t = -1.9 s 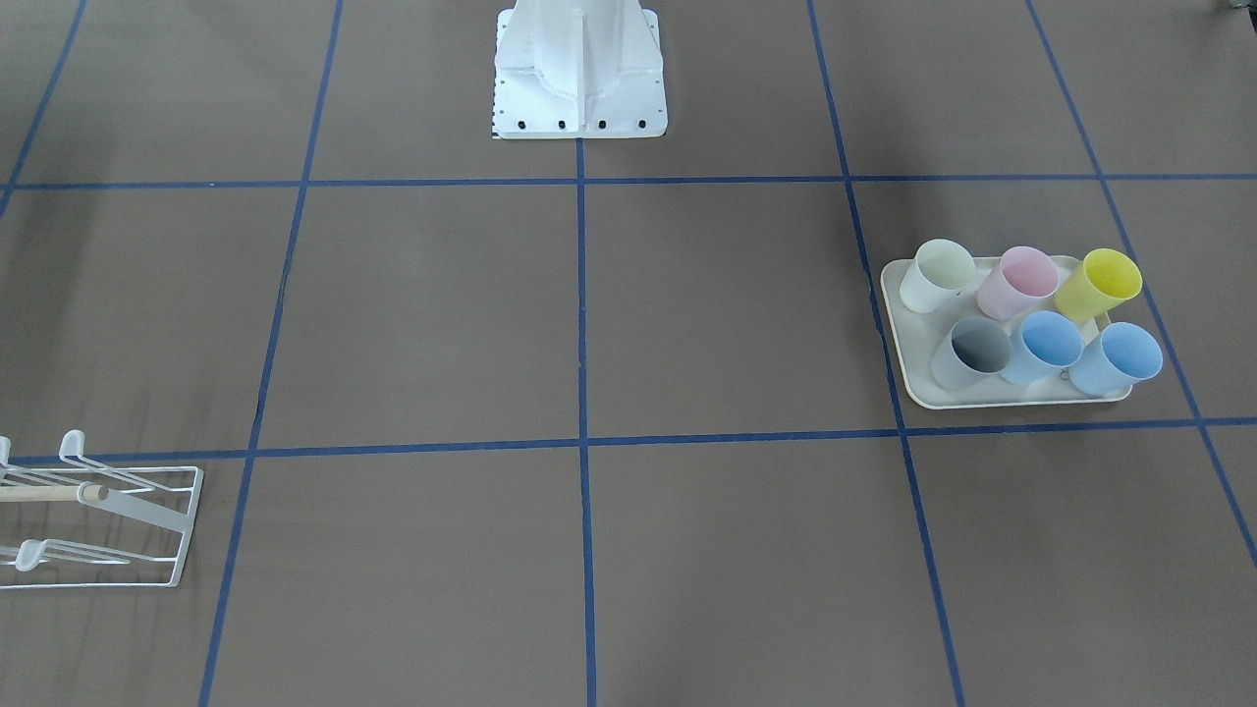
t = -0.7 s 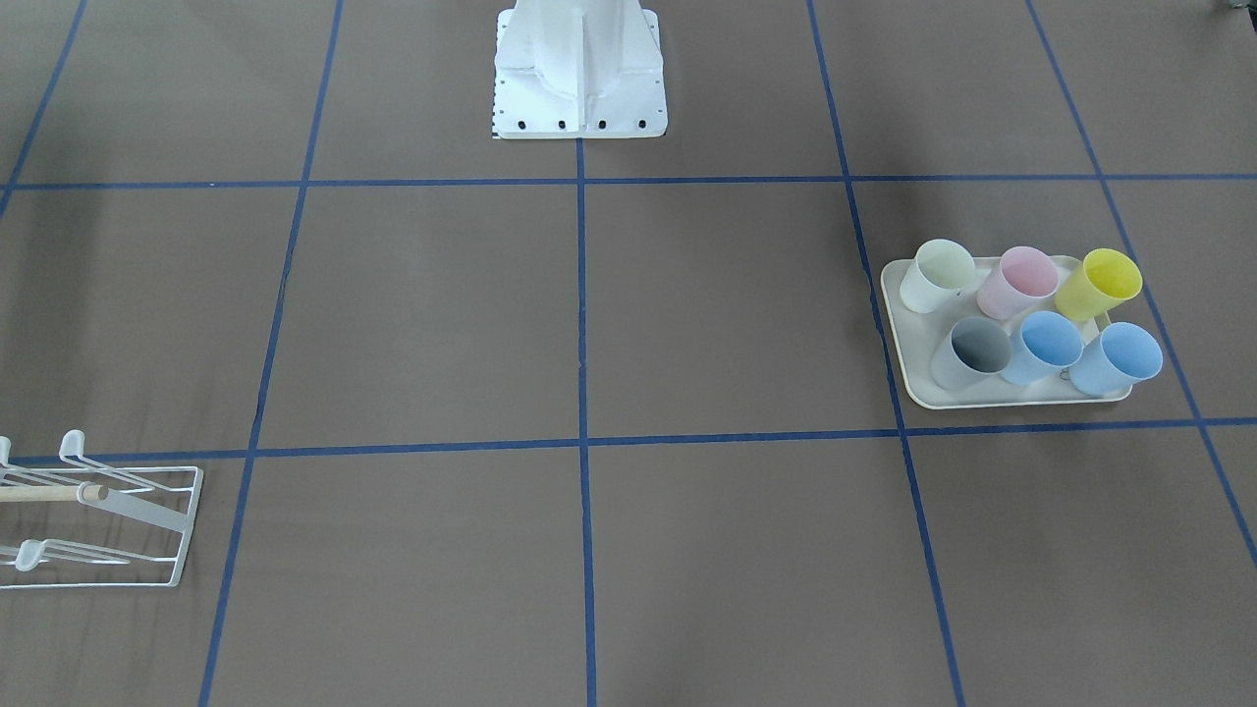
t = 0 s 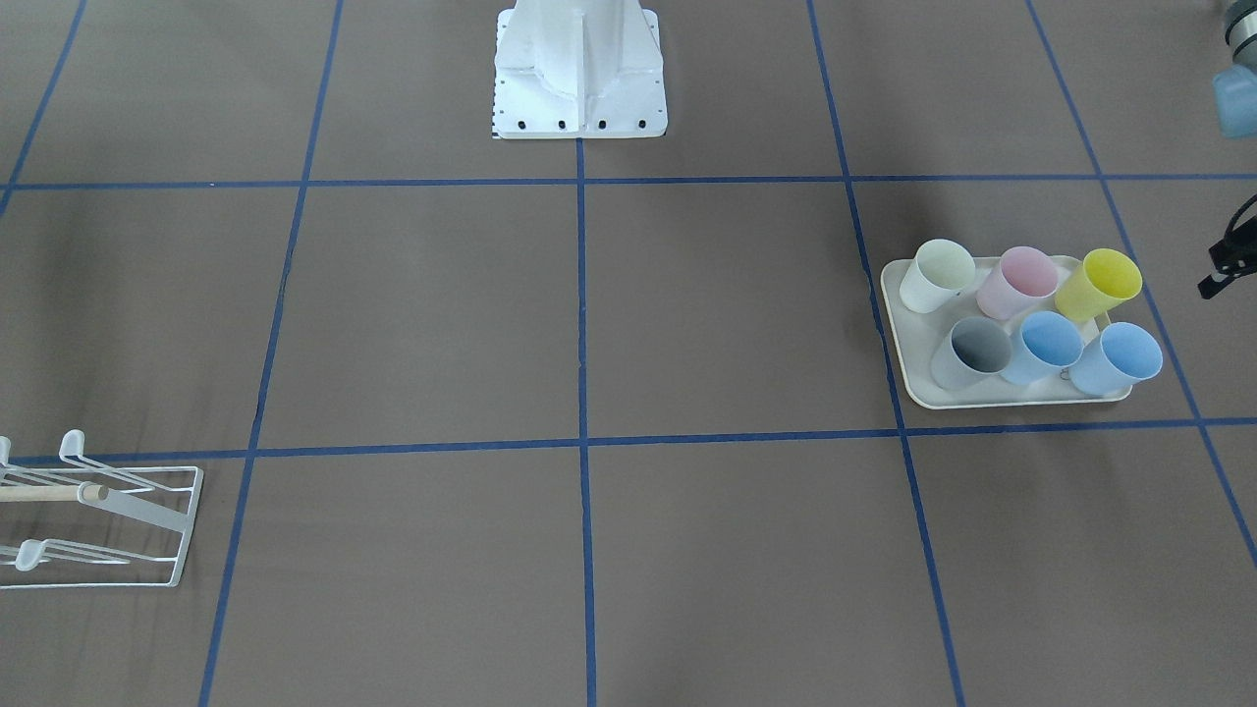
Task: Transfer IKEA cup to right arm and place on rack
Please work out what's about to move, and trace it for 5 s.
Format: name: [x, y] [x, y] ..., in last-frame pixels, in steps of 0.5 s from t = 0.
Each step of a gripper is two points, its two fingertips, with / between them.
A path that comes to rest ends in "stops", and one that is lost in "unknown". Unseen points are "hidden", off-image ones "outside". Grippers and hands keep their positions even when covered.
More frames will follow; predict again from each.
light blue cup: [1116, 359] [1116, 359] [1116, 359] [1116, 357] [1116, 355] [1151, 366] [1214, 389] [1219, 409] [1160, 427] [1101, 444] [977, 388]
robot's left gripper: outside/[1204, 293] [1214, 333]/[1151, 321] [1197, 350]/[1140, 339] [1168, 355]/[1122, 345] [1138, 352]/[1121, 348] [1200, 352]/[1196, 351] outside outside outside [1147, 420]/[1147, 421] [987, 374]/[987, 374]
robot's right gripper: outside outside outside outside outside outside outside outside [84, 345]/outside [290, 371]/[201, 383] [466, 341]/[396, 358]

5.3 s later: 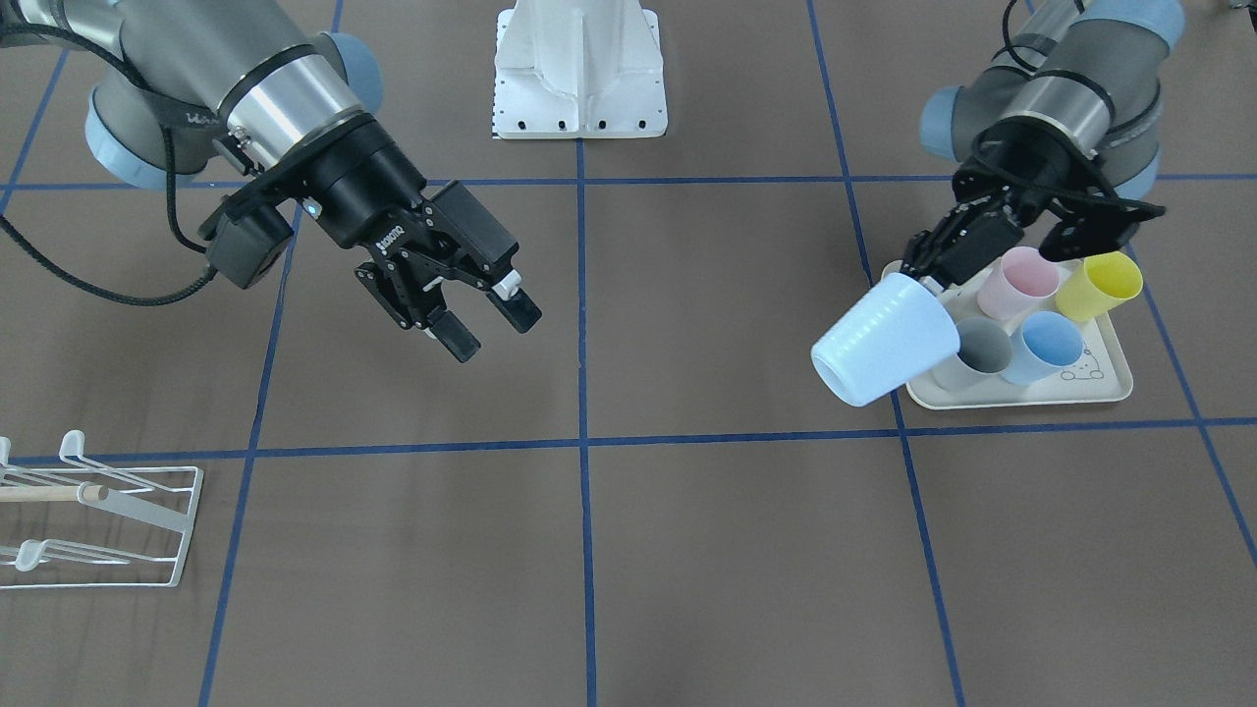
light blue cup: [884, 340] [804, 312] [725, 285] [698, 274] [677, 266] [659, 258] [655, 255] [651, 256] [619, 275] [403, 350] [135, 435]
robot's left gripper: [889, 321]/[891, 321] [759, 280]/[760, 280] [732, 271]/[733, 271] [712, 260]/[713, 260] [695, 253]/[697, 253] [675, 245]/[676, 245] [670, 238]/[671, 238] [661, 225]/[679, 222] [666, 211]/[709, 198] [710, 217]/[736, 191] [795, 247]/[799, 221]
robot's right gripper: [533, 325]/[477, 354] [638, 263]/[595, 310] [671, 233]/[632, 286] [669, 240]/[631, 292] [668, 241]/[630, 294] [667, 242]/[629, 294] [666, 251]/[631, 297] [666, 263]/[638, 299] [634, 283]/[608, 319] [429, 384]/[409, 412] [151, 453]/[116, 475]

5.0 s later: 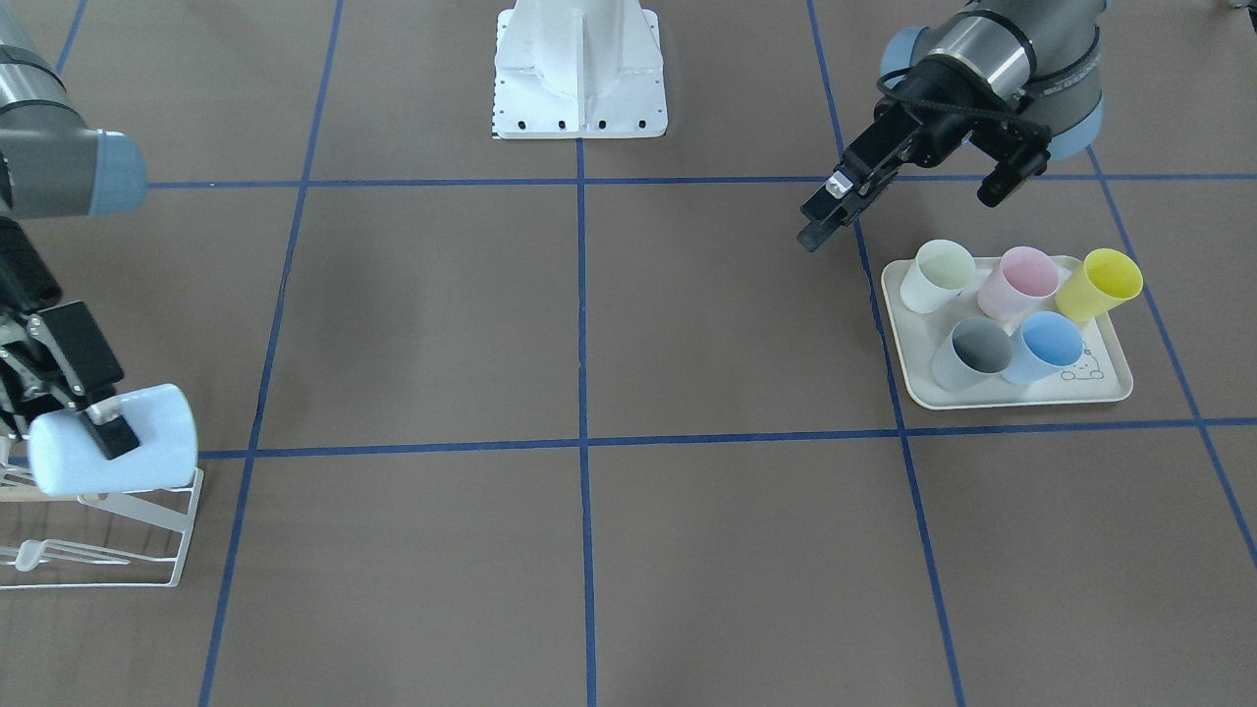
robot's left gripper: [801, 246]/[804, 220] [852, 234]/[852, 210] [918, 229]/[906, 203] [956, 229]/[934, 204] stops
robot's right gripper: [129, 452]/[92, 474] outside outside outside outside outside outside outside stops

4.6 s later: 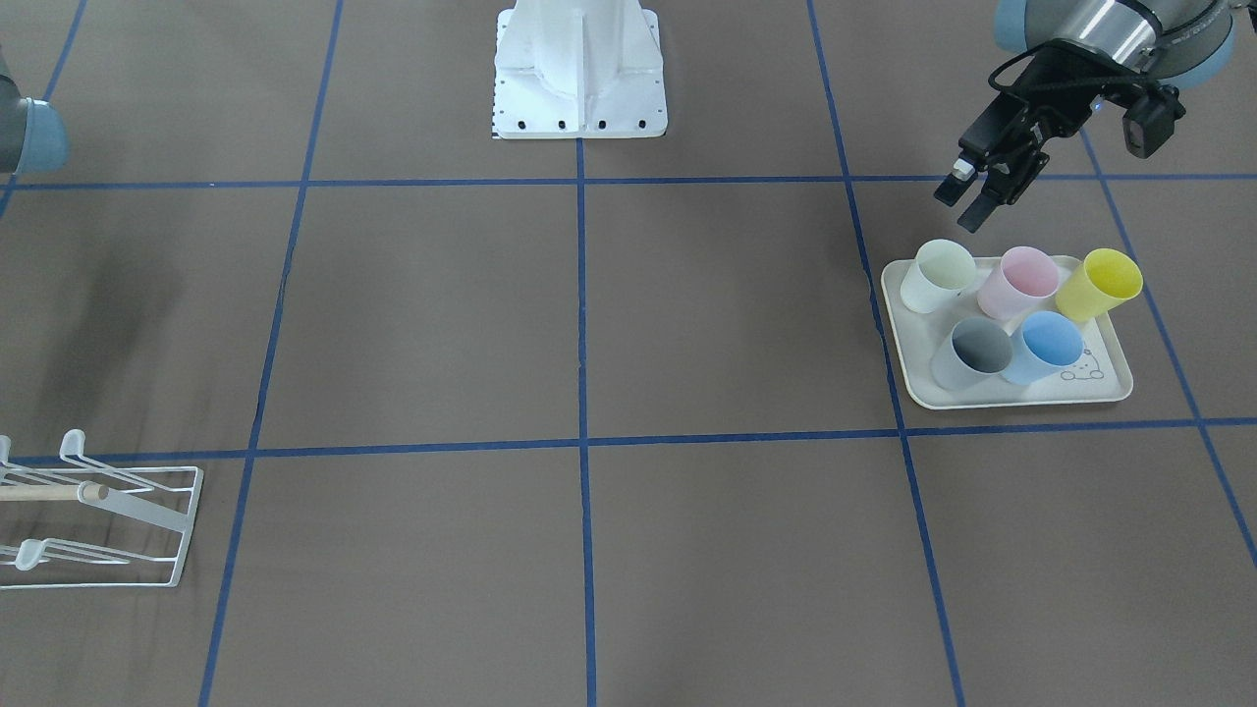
robot's left gripper: [963, 229]/[940, 203] [962, 229]/[939, 203] [961, 229]/[939, 203] [961, 228]/[939, 203] [977, 227]/[953, 202] [1100, 234]/[1052, 217] [1137, 248]/[1071, 239] [1133, 293]/[1058, 283] [1137, 321]/[1062, 309] [1132, 345]/[1063, 334] [1121, 353]/[1068, 346]
robot's right gripper: outside outside outside outside outside outside [7, 370]/outside [56, 387]/outside [104, 394]/[39, 428] [123, 398]/[59, 431] [129, 400]/[65, 433]

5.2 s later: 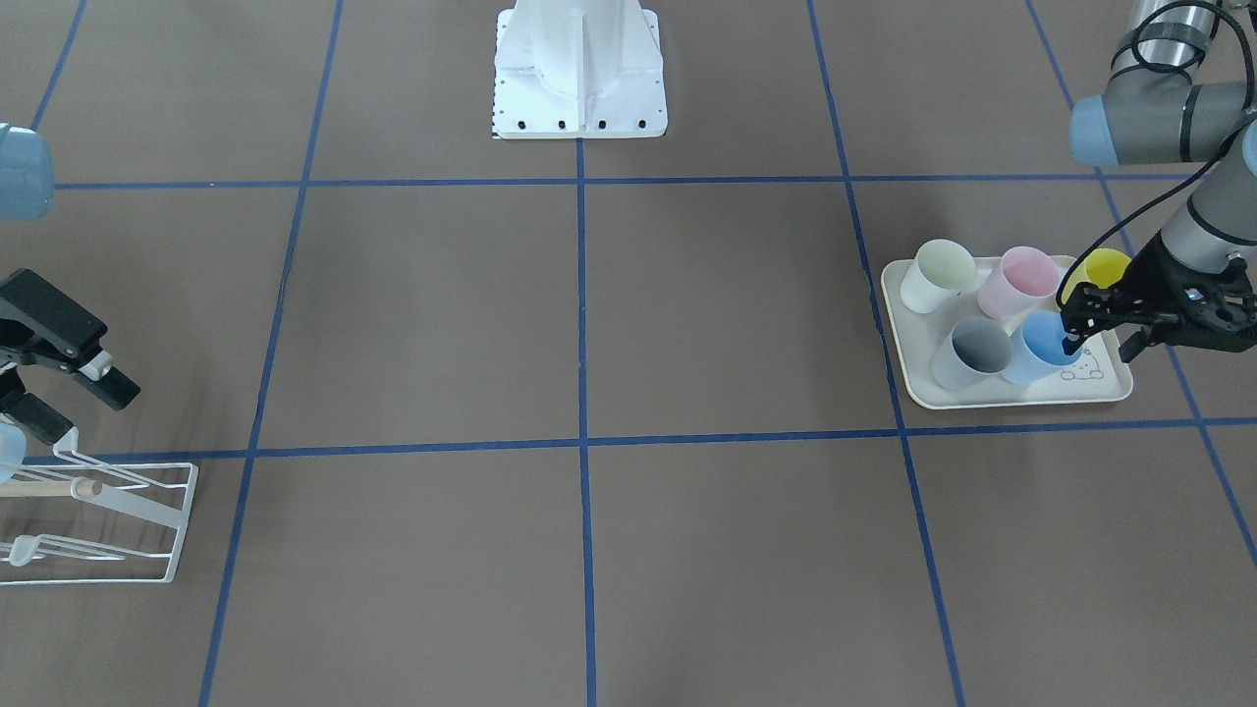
light blue cup: [1041, 348] [1041, 348] [1041, 348] [1041, 348] [1080, 339] [1102, 338] [1033, 369] [964, 400] [893, 404] [818, 342] [766, 304]
robot's left gripper: [1121, 355]/[1068, 348] [1116, 354]/[1063, 346] [1098, 347]/[1050, 339] [1086, 351]/[1048, 344] [1074, 340]/[1072, 340] [1198, 326]/[1197, 326] outside [1062, 403]/[1062, 404] [893, 385]/[892, 386] [802, 327]/[803, 327] [726, 262]/[727, 262]
robot's right gripper: [129, 401]/[65, 434] [134, 407]/[70, 439] [134, 409]/[69, 441] [134, 410]/[70, 441] [136, 408]/[71, 440] [142, 403]/[77, 437] [203, 394]/[138, 429] [297, 396]/[234, 429] [439, 365]/[386, 396] [535, 309]/[495, 346] [593, 263]/[556, 306]

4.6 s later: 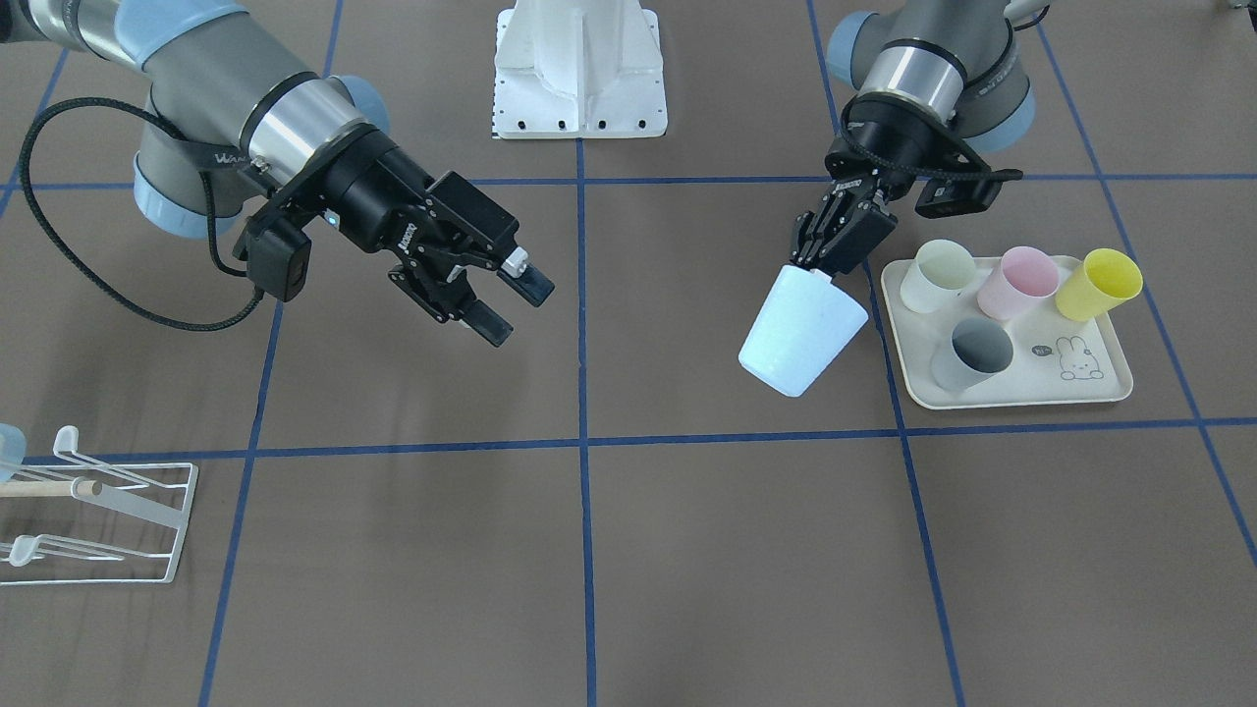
light blue cup: [803, 330] [757, 297] [711, 265] [665, 234] [646, 228] [632, 224] [633, 222] [635, 218] [638, 213] [624, 220] [455, 344]
robot's left gripper: [790, 313]/[791, 313] [717, 257]/[718, 257] [689, 245]/[691, 245] [648, 224]/[650, 224] [626, 214]/[627, 214] [619, 214]/[621, 214] [620, 213]/[621, 213] [619, 209]/[620, 209] [599, 200]/[624, 200] [597, 190]/[650, 186] [612, 188]/[664, 177]
robot's right gripper: [547, 299]/[508, 338] [602, 255]/[565, 300] [620, 228]/[589, 280] [626, 226]/[595, 277] [633, 222]/[601, 272] [639, 220]/[608, 269] [641, 223]/[611, 269] [639, 227]/[612, 270] [638, 237]/[617, 270] [628, 242]/[608, 276] [462, 360]/[451, 387]

